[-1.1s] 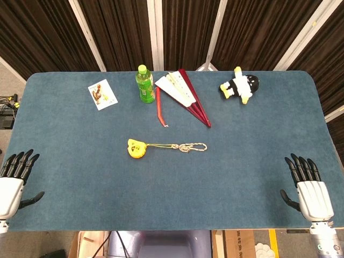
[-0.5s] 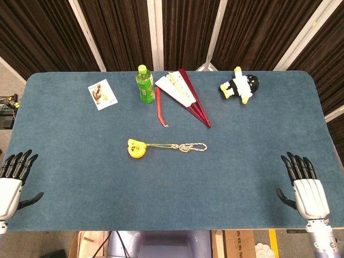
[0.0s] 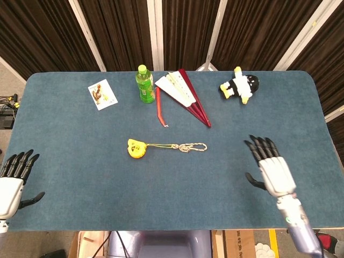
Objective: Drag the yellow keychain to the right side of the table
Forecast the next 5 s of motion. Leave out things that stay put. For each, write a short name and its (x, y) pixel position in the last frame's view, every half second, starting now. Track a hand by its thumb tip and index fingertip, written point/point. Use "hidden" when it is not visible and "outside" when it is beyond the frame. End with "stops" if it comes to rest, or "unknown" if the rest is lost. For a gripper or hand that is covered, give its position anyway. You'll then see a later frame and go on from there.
yellow keychain with rope loop: (158, 147) (158, 147) (158, 147) (158, 147) (158, 147) (158, 147) (158, 147) (158, 147) (165, 150) (181, 153) (211, 152)
right robot hand: (247, 173)/(245, 141) (210, 165)/(206, 147) (201, 158)/(200, 147) (203, 152)/(202, 146) (203, 151)/(203, 146) (203, 151)/(202, 147) (203, 151)/(202, 147) (203, 150)/(202, 146) (212, 150)/(212, 146) (228, 147)/(228, 143) (254, 138)/(256, 133)

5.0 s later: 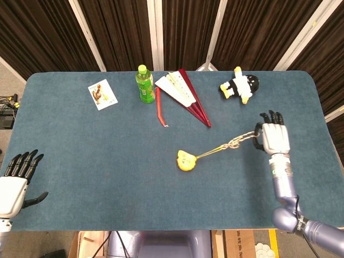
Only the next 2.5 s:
yellow keychain with rope loop: (211, 152) (242, 146) (262, 137) (269, 137) stops
right robot hand: (254, 138)/(256, 133) (283, 124)/(285, 120) (302, 112)/(305, 109) (310, 114)/(320, 96) (303, 125)/(317, 97) (292, 156)/(301, 124)

